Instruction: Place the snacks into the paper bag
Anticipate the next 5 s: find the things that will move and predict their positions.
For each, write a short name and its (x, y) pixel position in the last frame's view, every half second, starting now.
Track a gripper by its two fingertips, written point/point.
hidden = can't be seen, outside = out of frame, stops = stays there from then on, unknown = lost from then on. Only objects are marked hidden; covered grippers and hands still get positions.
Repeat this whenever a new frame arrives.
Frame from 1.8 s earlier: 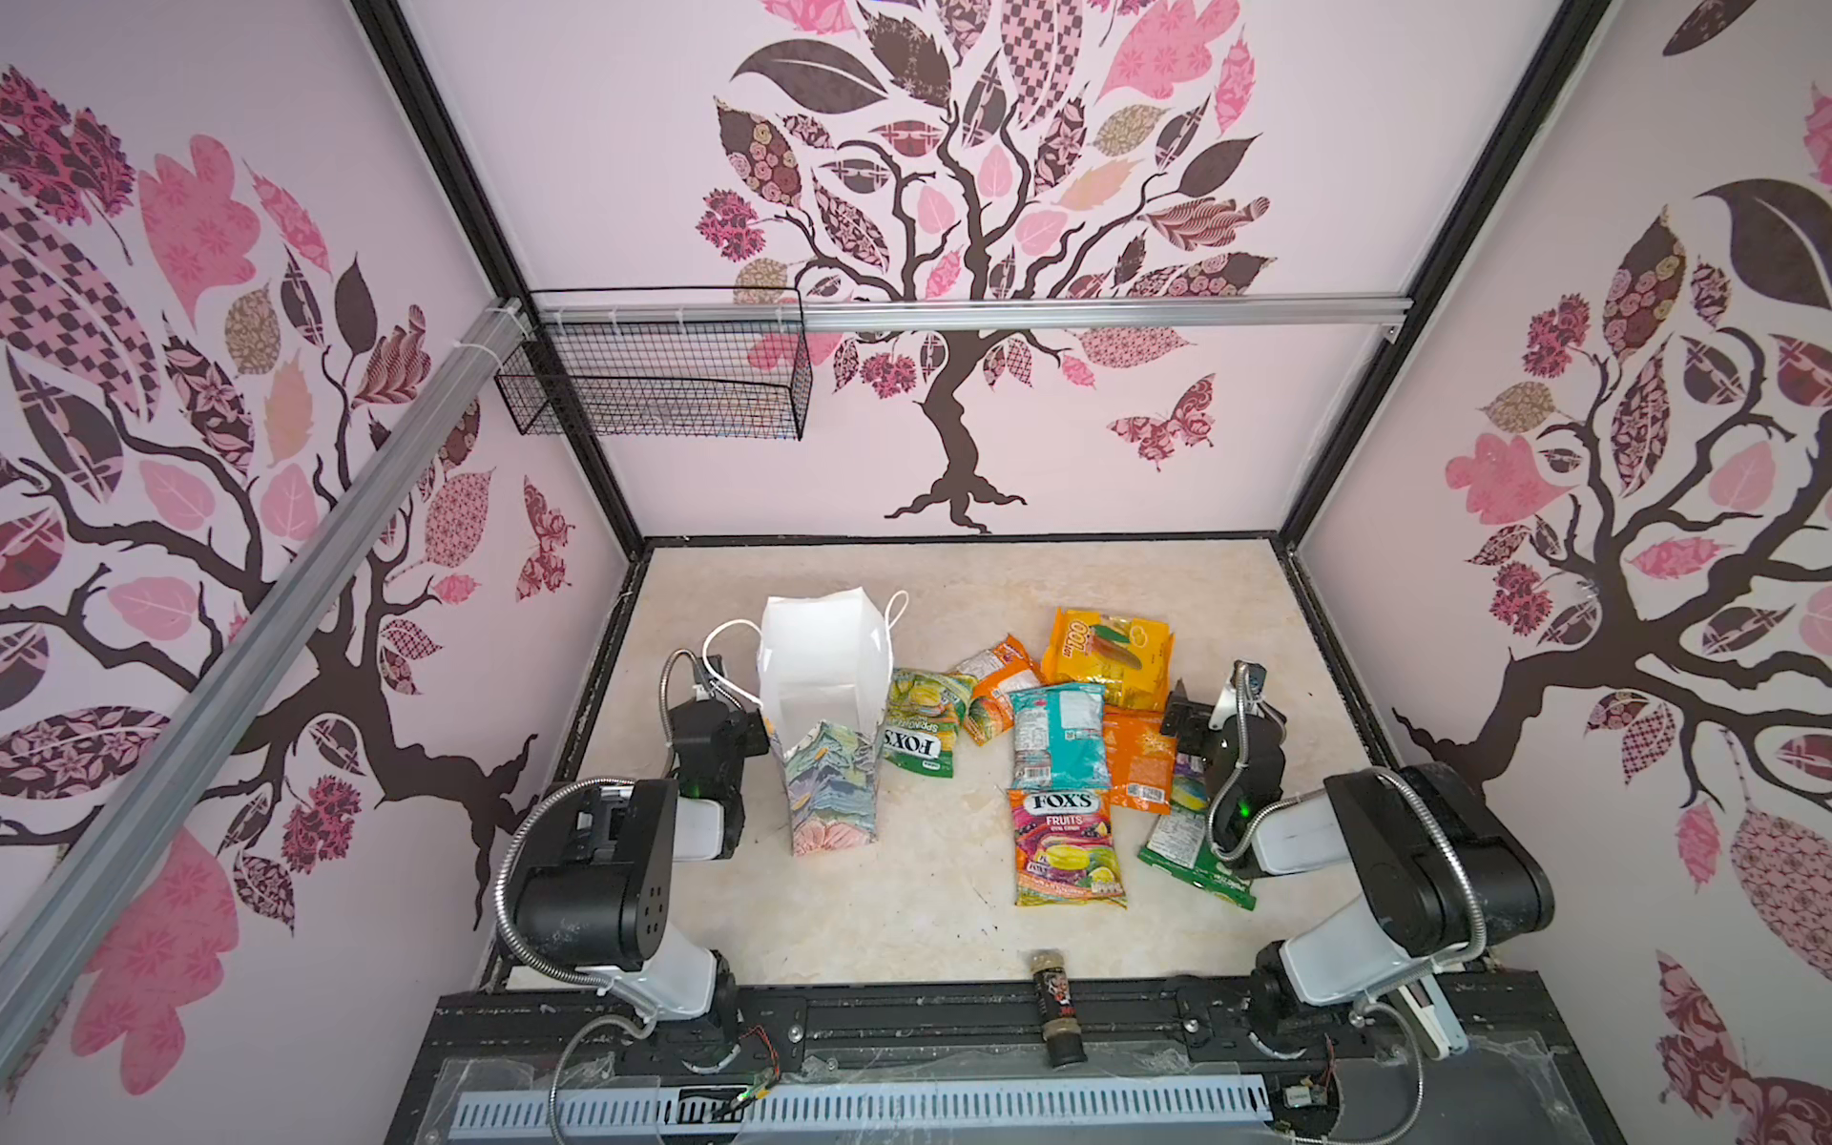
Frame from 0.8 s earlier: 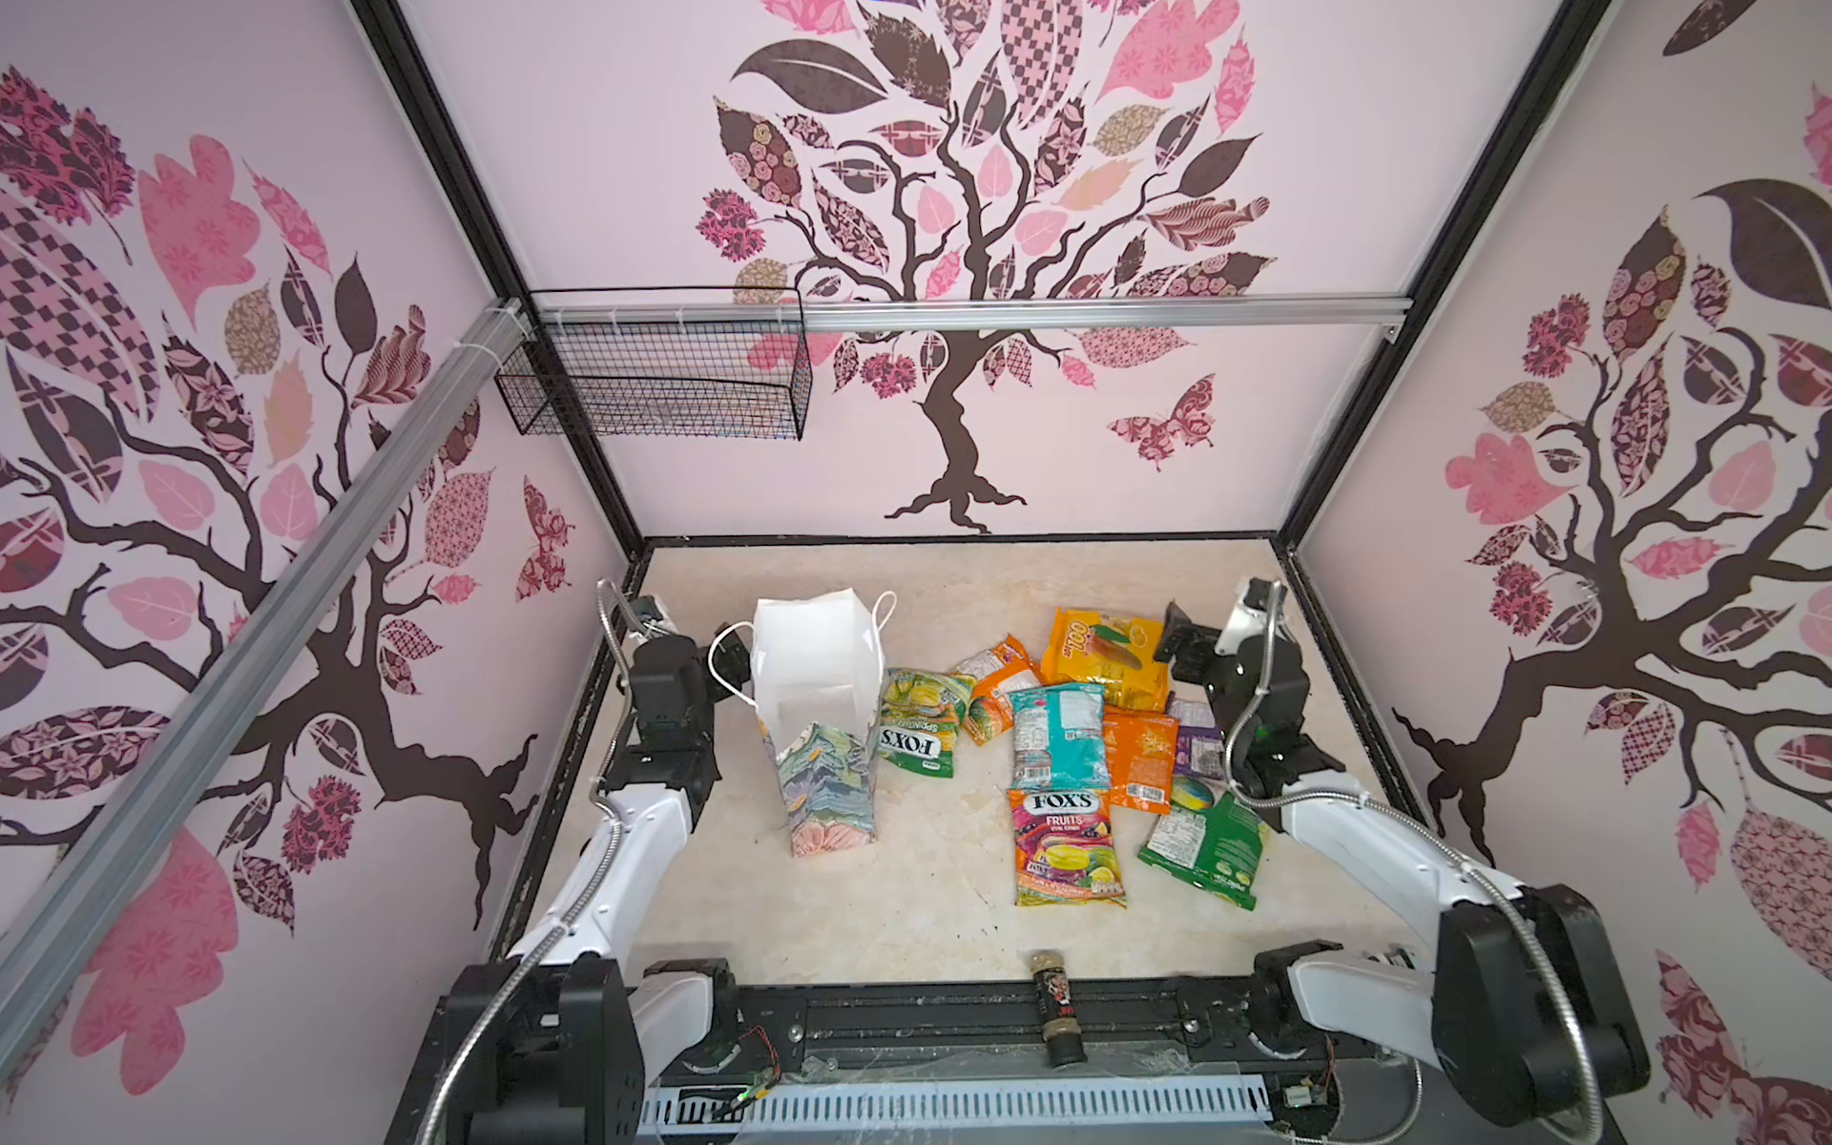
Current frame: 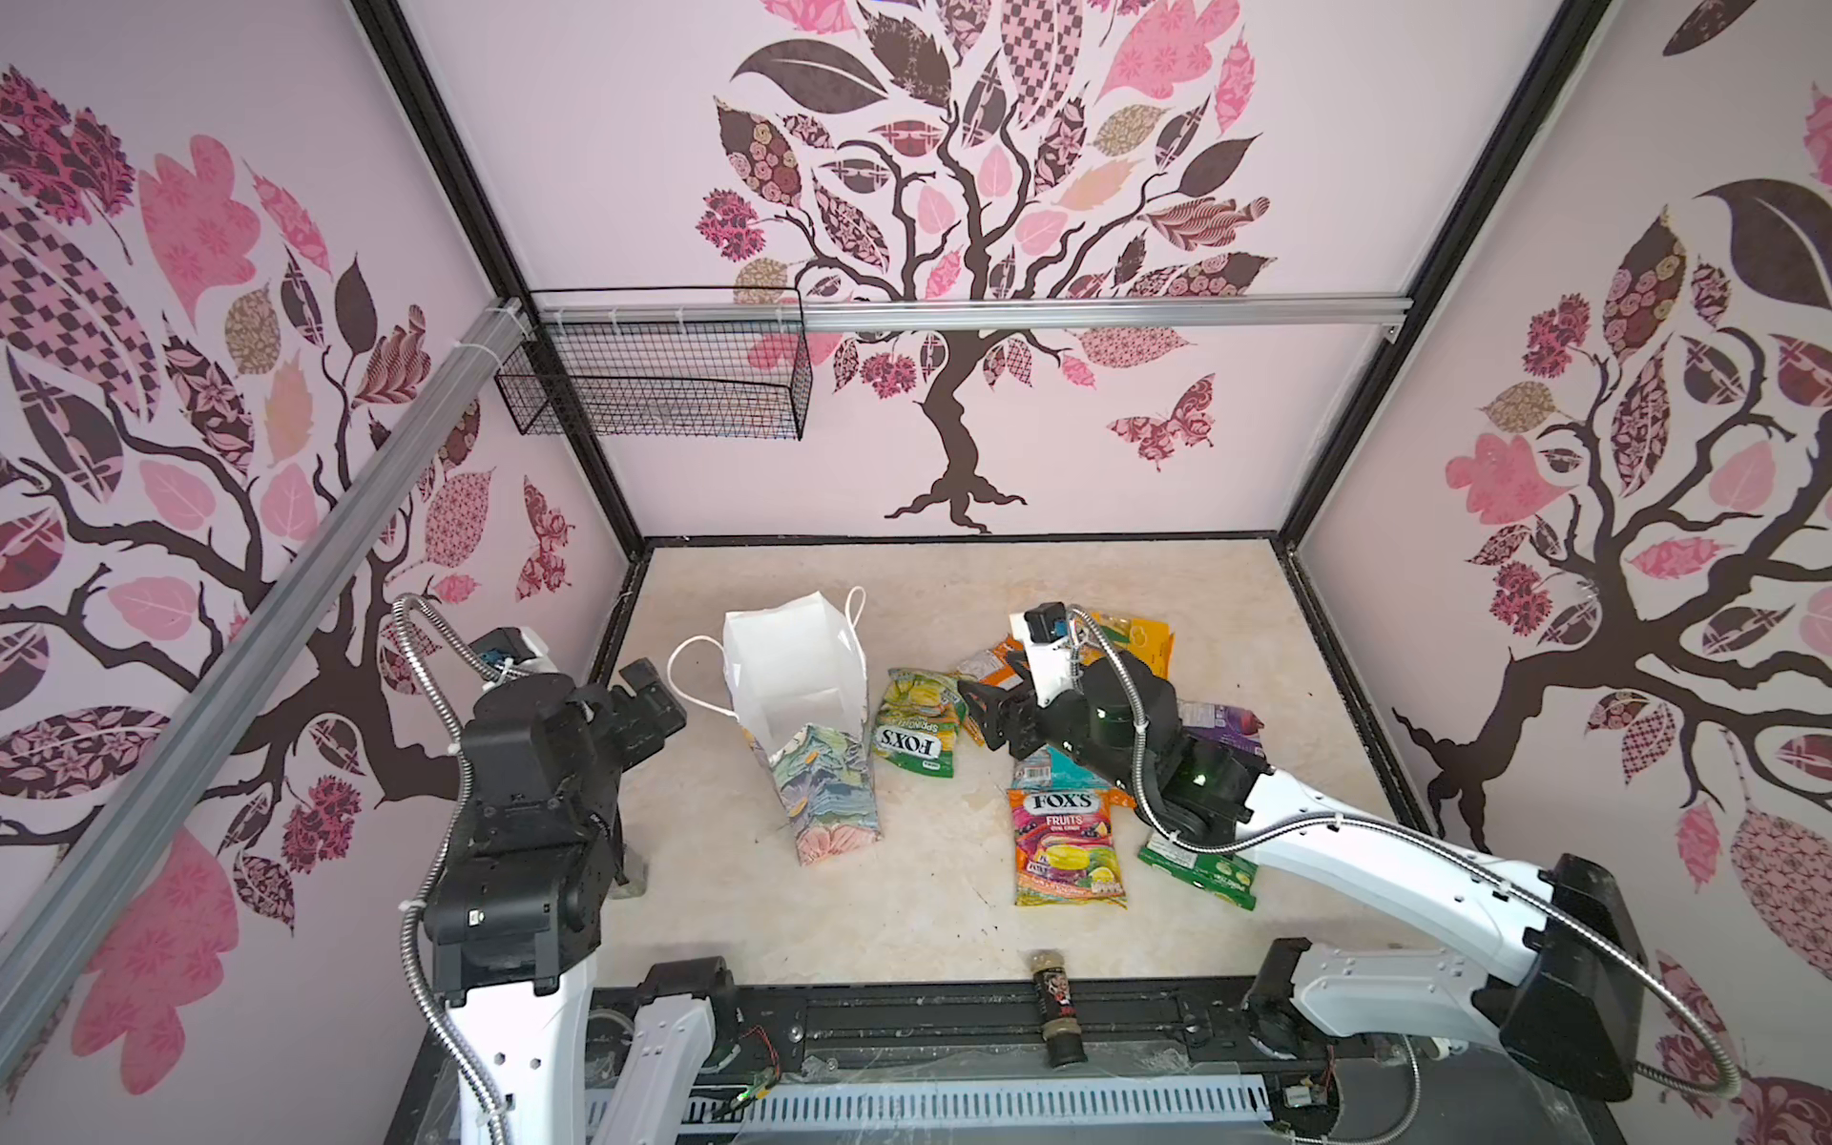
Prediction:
left gripper: (644, 661)/(684, 718) (696, 666)/(718, 726) (734, 678)/(737, 733) (753, 680)/(748, 732) (757, 677)/(753, 728) (756, 674)/(749, 725) (763, 673)/(753, 717) (763, 677)/(756, 720) (763, 682)/(758, 731) (741, 688)/(740, 724) (730, 691)/(731, 723)
right gripper: (956, 684)/(988, 739) (903, 698)/(943, 752) (869, 694)/(910, 750) (850, 667)/(888, 730) (852, 654)/(882, 721) (852, 660)/(880, 733) (852, 664)/(877, 742) (847, 683)/(880, 754) (900, 676)/(940, 749) (963, 706)/(988, 744) (975, 724)/(1000, 745)

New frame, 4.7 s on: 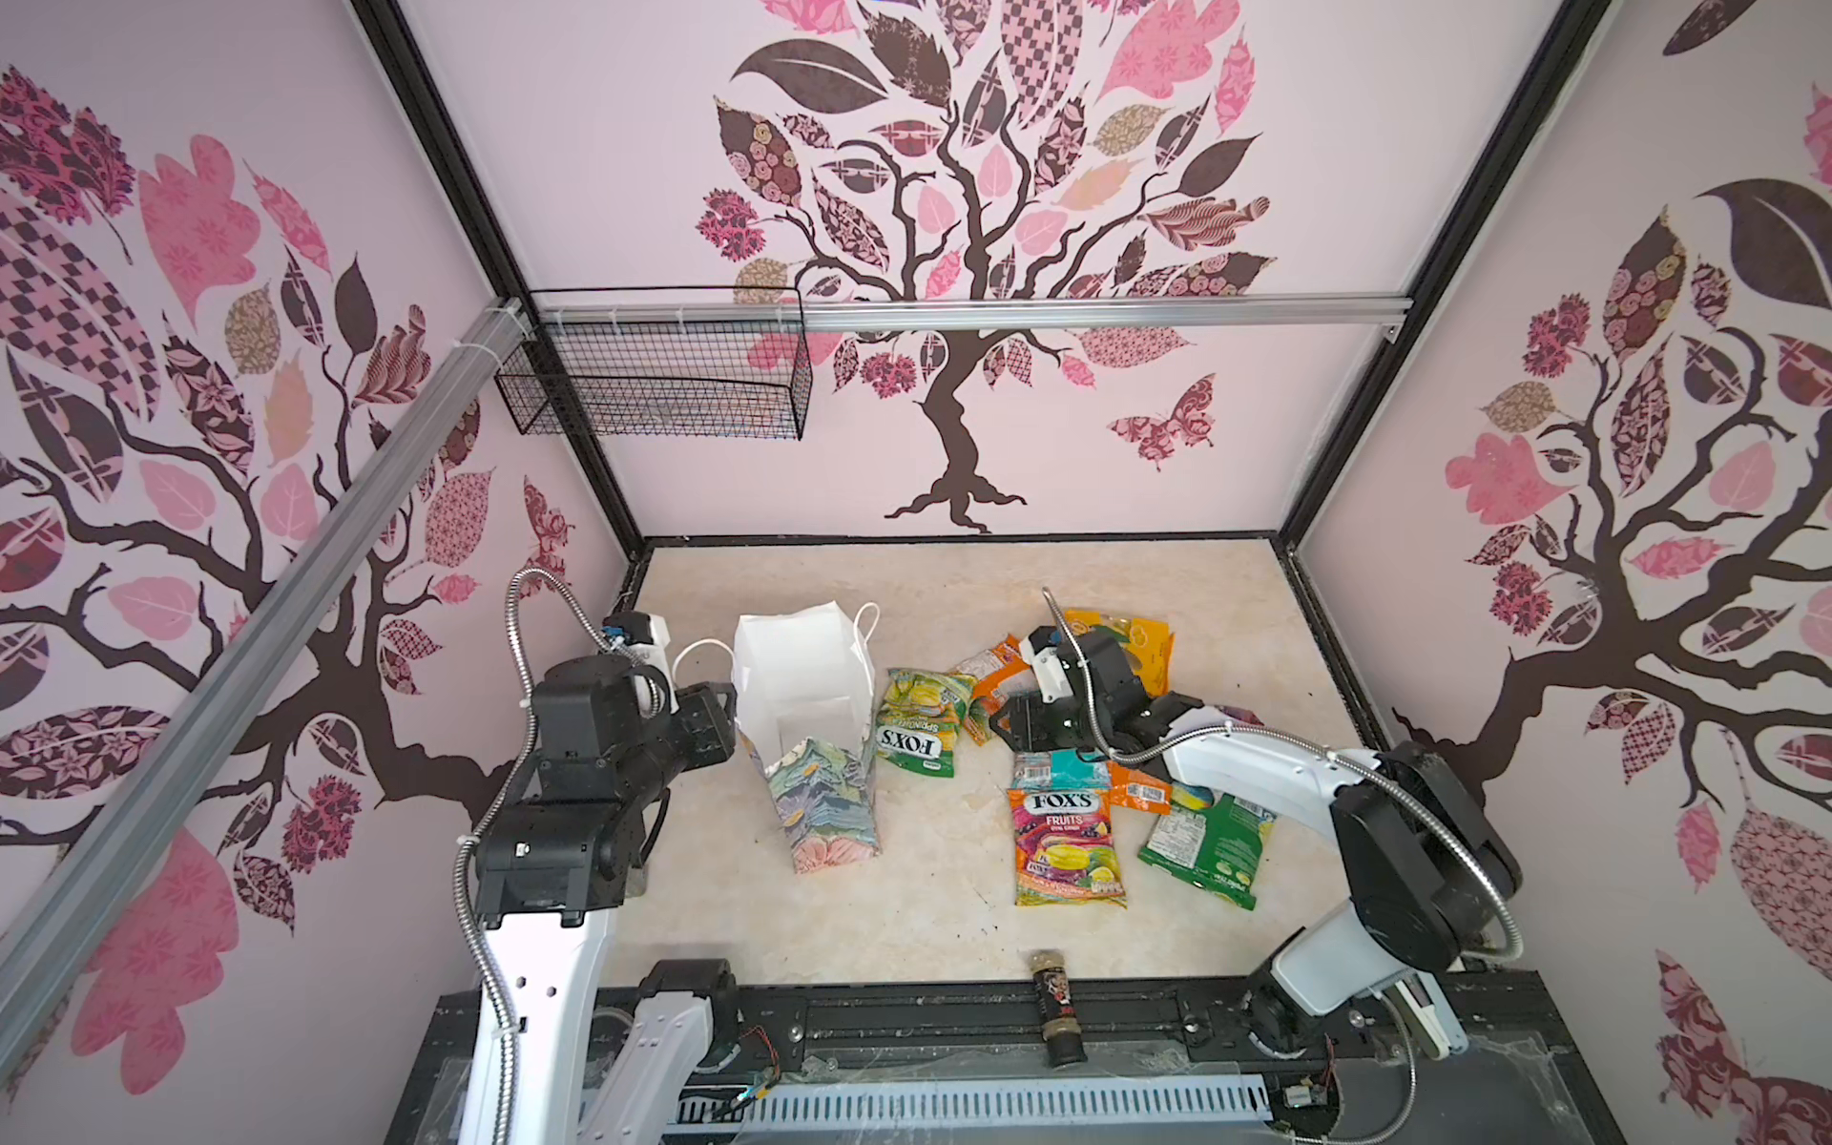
green and yellow Fox's candy packet: (922, 721) (922, 721) (922, 721) (922, 721) (922, 721) (921, 721) (922, 717) (935, 710) (950, 698) (958, 691) (961, 669)
right gripper: (988, 718)/(1008, 741) (966, 727)/(995, 748) (949, 730)/(977, 750) (939, 726)/(965, 746) (938, 728)/(958, 744) (940, 729)/(957, 744) (946, 725)/(961, 739) (956, 714)/(970, 728) (954, 699)/(968, 711) (952, 691)/(966, 702) (955, 670)/(969, 682)

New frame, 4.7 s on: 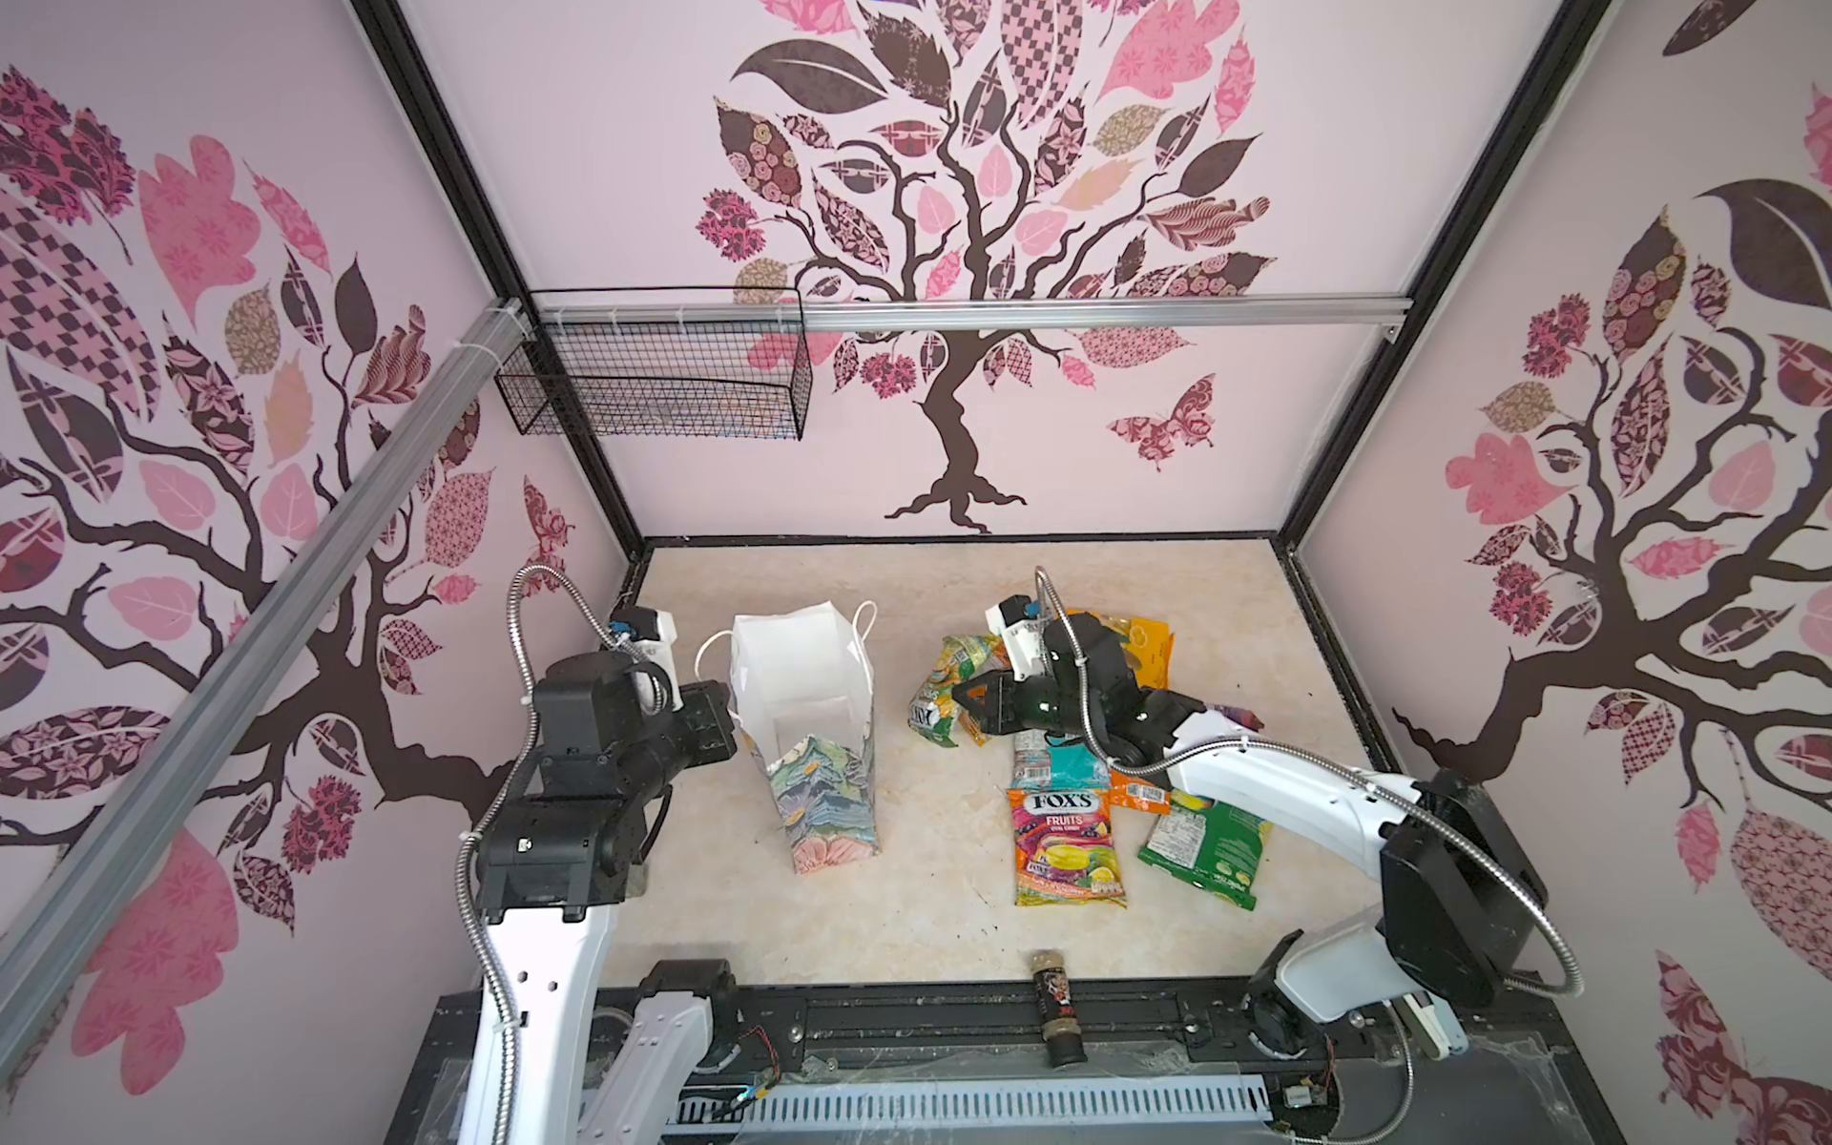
green and yellow Fox's candy packet: (959, 690) (962, 655) (965, 620) (965, 586) (955, 553) (881, 589) (833, 627) (839, 634) (839, 643) (839, 654) (835, 665)
right gripper: (950, 690)/(965, 701) (959, 657)/(972, 669) (967, 624)/(979, 636) (972, 593)/(983, 604) (968, 564)/(977, 575) (904, 599)/(911, 611) (850, 634)/(857, 645) (844, 650)/(853, 664) (841, 667)/(849, 680) (834, 681)/(843, 692) (826, 688)/(838, 699)

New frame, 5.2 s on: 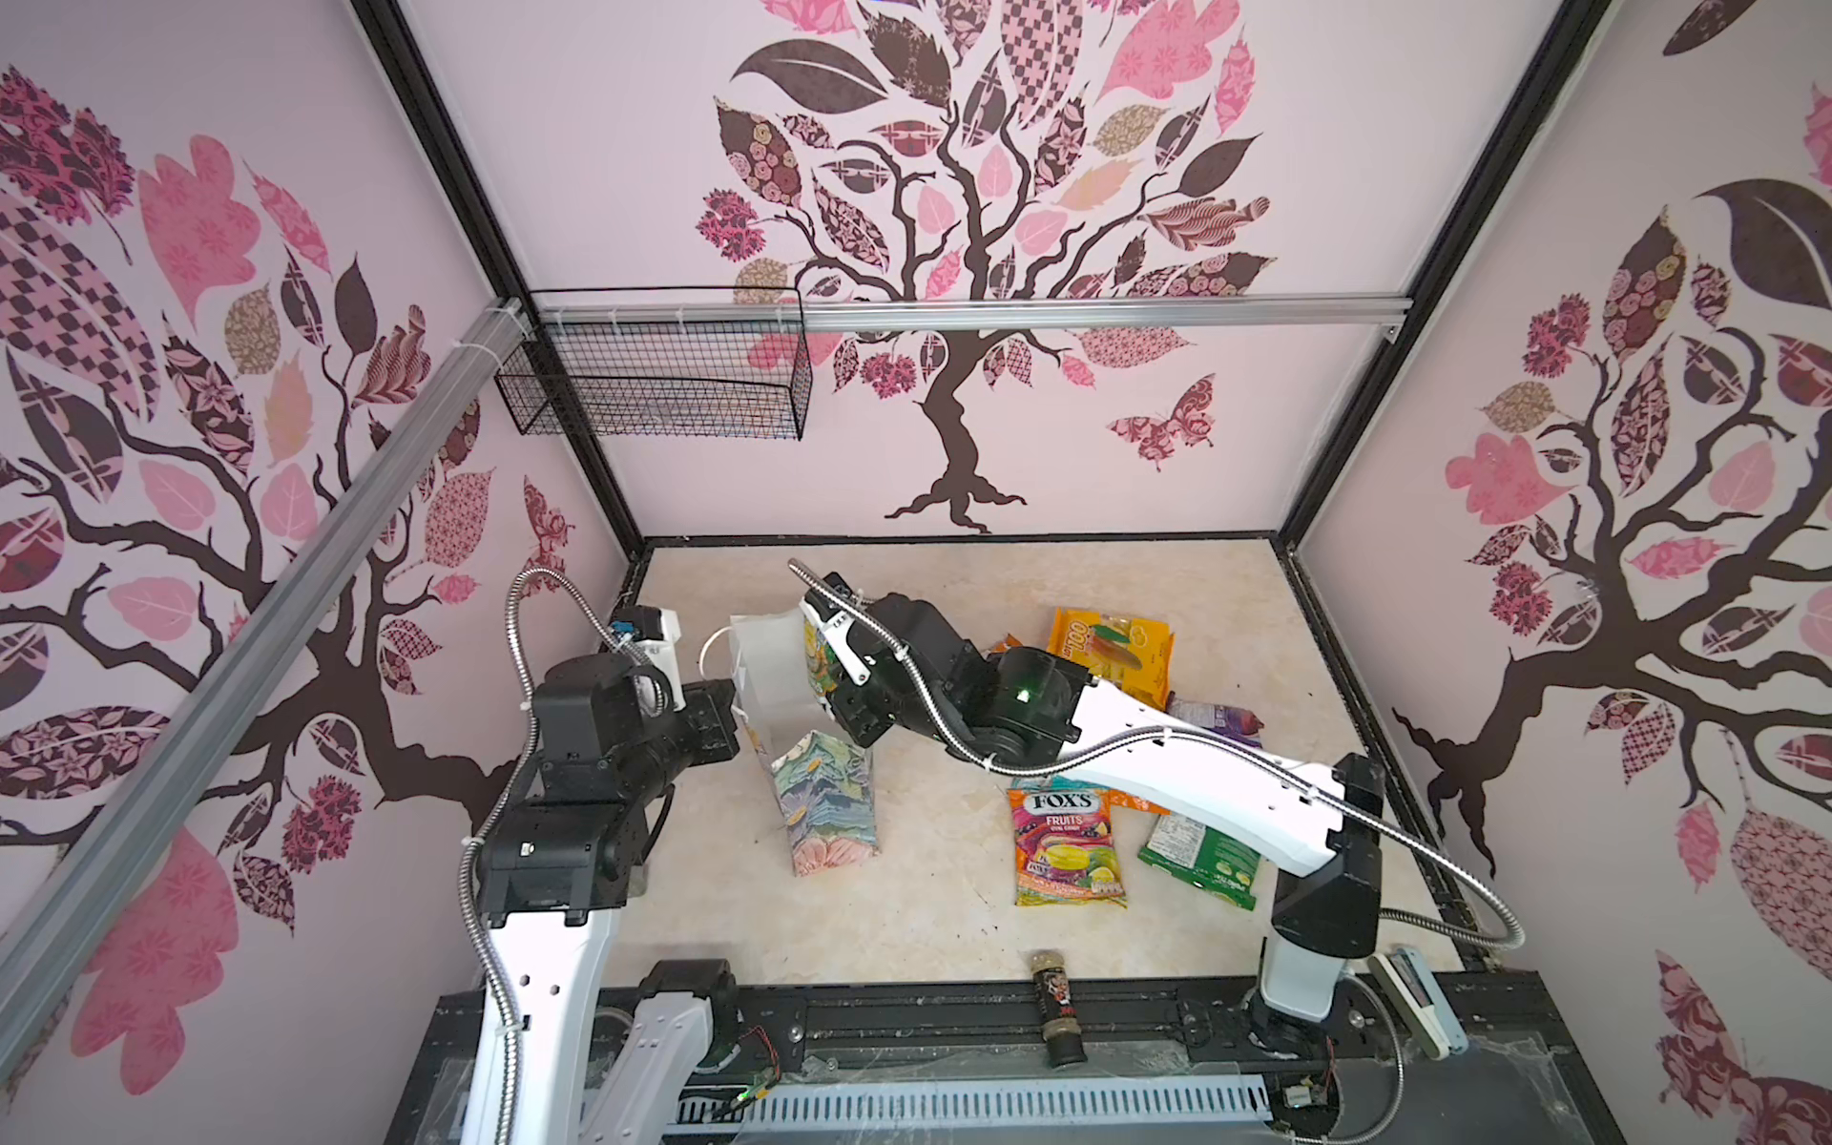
green and yellow Fox's candy packet: (833, 670) (819, 744) (816, 764) stops
left gripper: (736, 687)/(738, 718) (736, 687)/(738, 718) (738, 685)/(738, 718) (738, 684)/(738, 718) (738, 684)/(738, 718) (760, 679)/(752, 724) stops
right gripper: (824, 690)/(836, 701) (813, 670)/(836, 715) (823, 637)/(855, 702) (867, 679)/(910, 744) (861, 706)/(904, 764) (875, 672)/(899, 738) (895, 664)/(915, 736) (899, 683)/(932, 741) (1003, 738)/(1035, 795) (1070, 814)/(1092, 864) (1096, 859)/(1112, 905)

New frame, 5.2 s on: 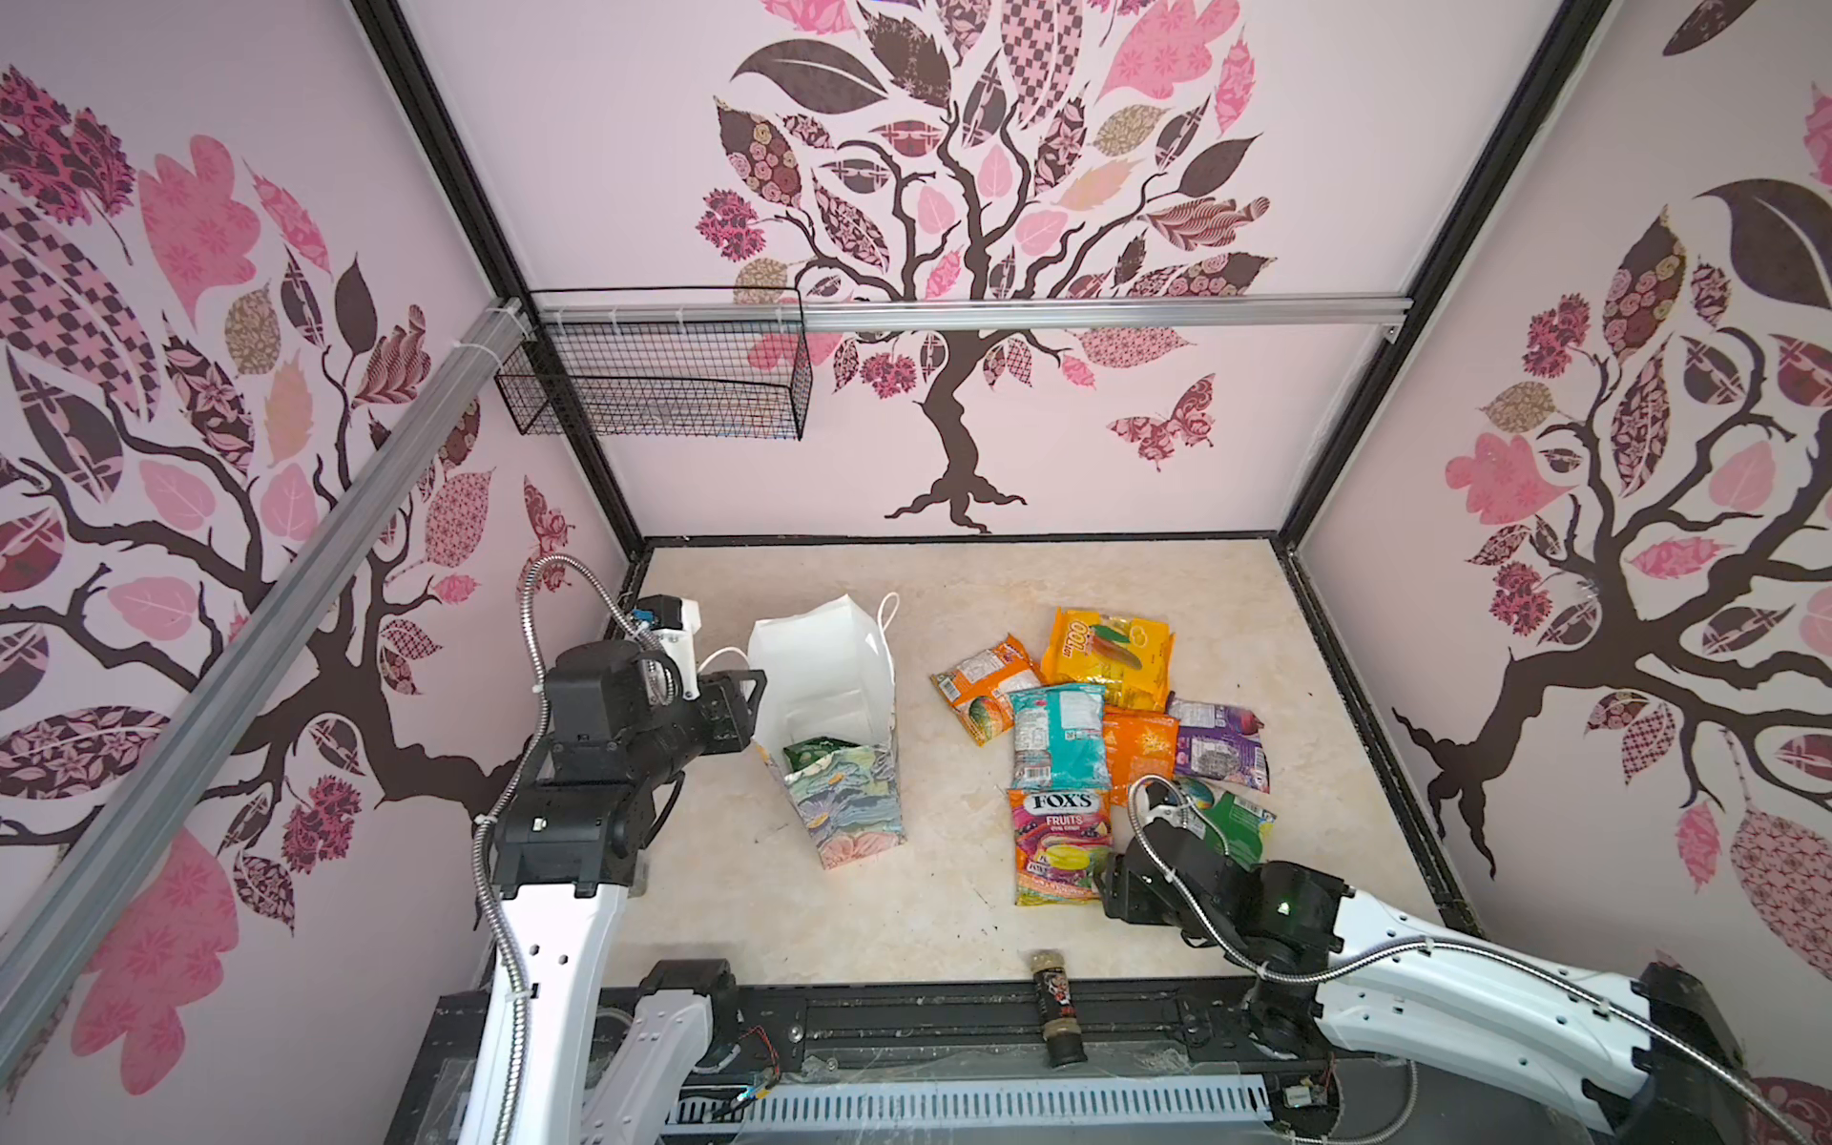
orange and pink Fox's candy packet: (1065, 847) (1065, 847) (1064, 846) (1062, 845) (1055, 842) (1038, 822) (1028, 801) (1014, 774) (992, 739) (963, 686) (915, 604)
right gripper: (1094, 867)/(1108, 913) (1080, 878)/(1096, 923) (1081, 881)/(1097, 918) (1087, 884)/(1102, 914) (1095, 880)/(1102, 906) (1072, 849)/(1082, 872) (1045, 803)/(1058, 824) (1029, 761)/(1041, 781) (1011, 725)/(1022, 741) (986, 667)/(996, 681) (939, 576)/(948, 590)

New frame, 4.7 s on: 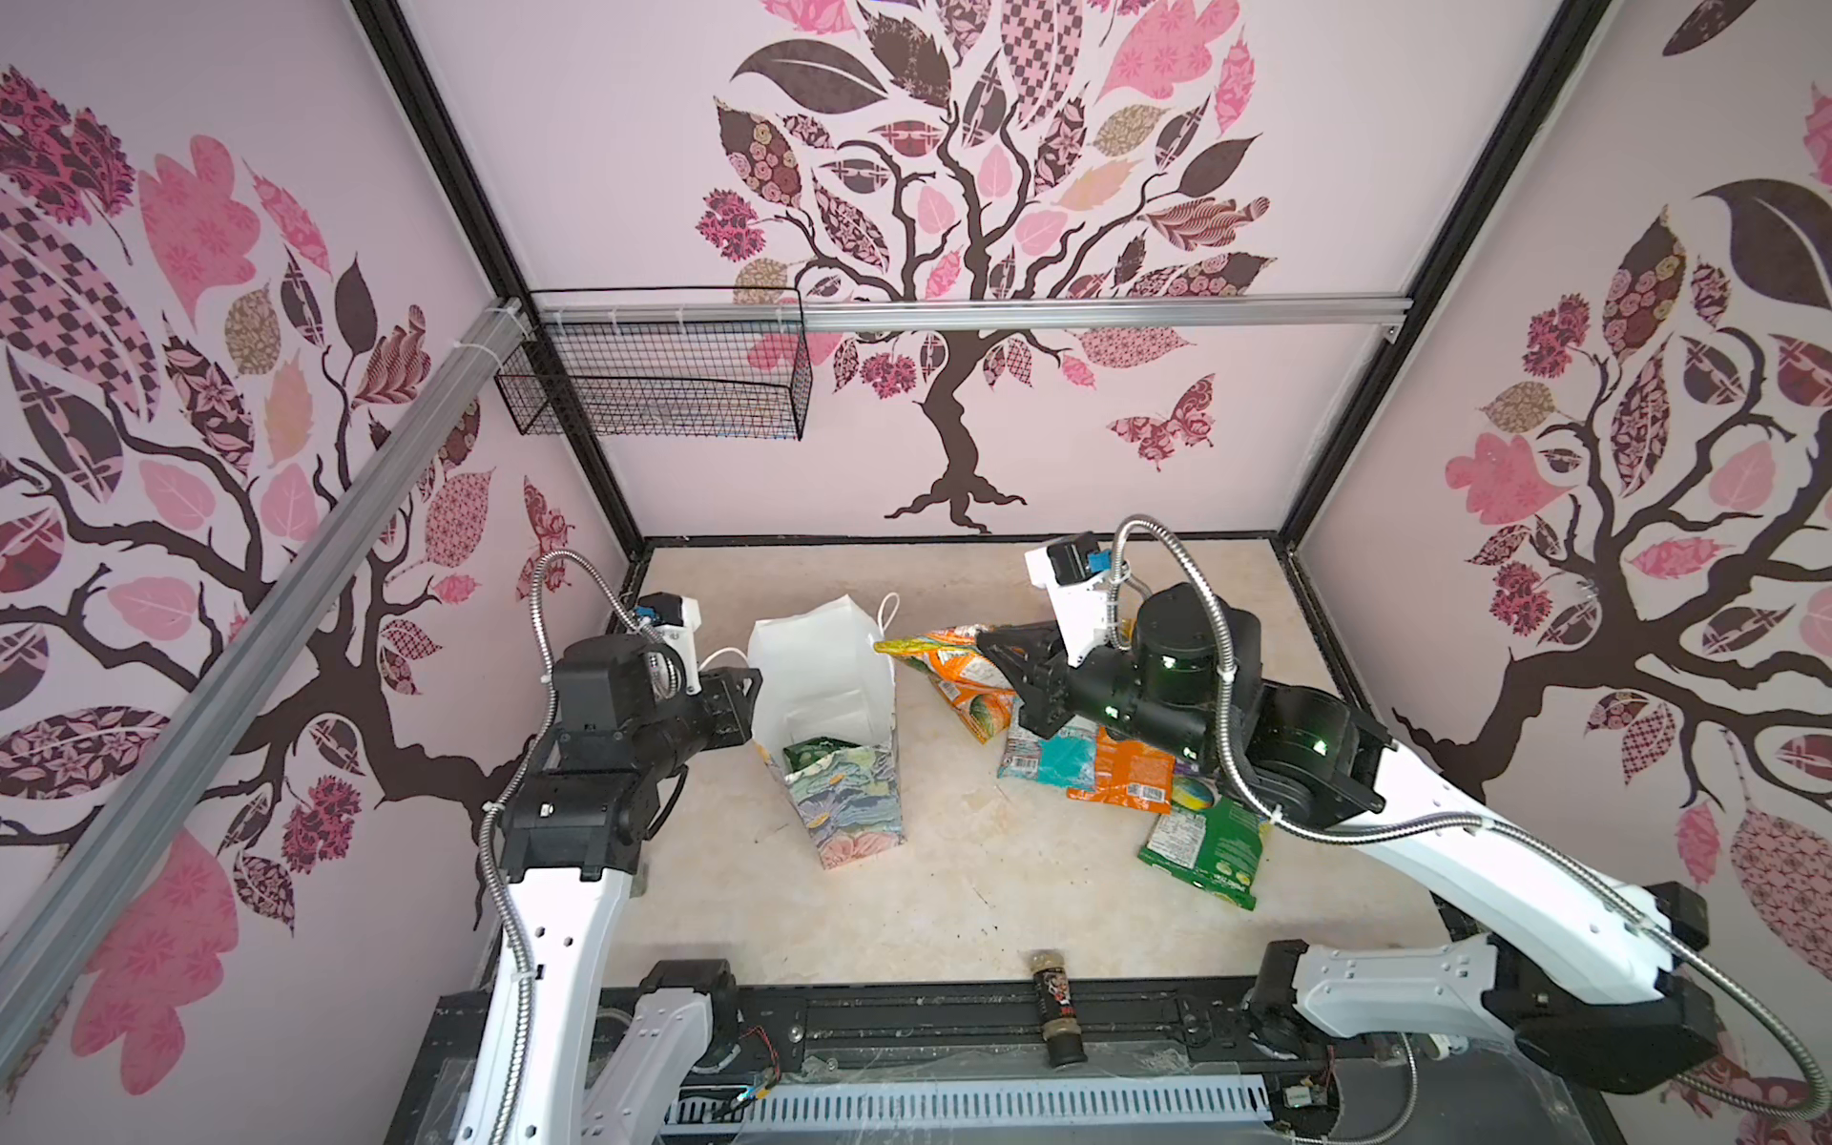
orange and pink Fox's candy packet: (950, 661) (890, 577) (808, 640) (795, 666) (818, 673) (815, 682) (811, 689) (822, 692) (818, 702) hidden hidden
right gripper: (976, 638)/(985, 653) (913, 545)/(922, 559) (833, 607)/(842, 619) (814, 625)/(823, 637) (828, 639)/(837, 651) (816, 651)/(827, 662) (820, 657)/(831, 671) (838, 668)/(847, 682) (828, 679)/(839, 693) (820, 674)/(838, 712) (812, 673)/(839, 718)

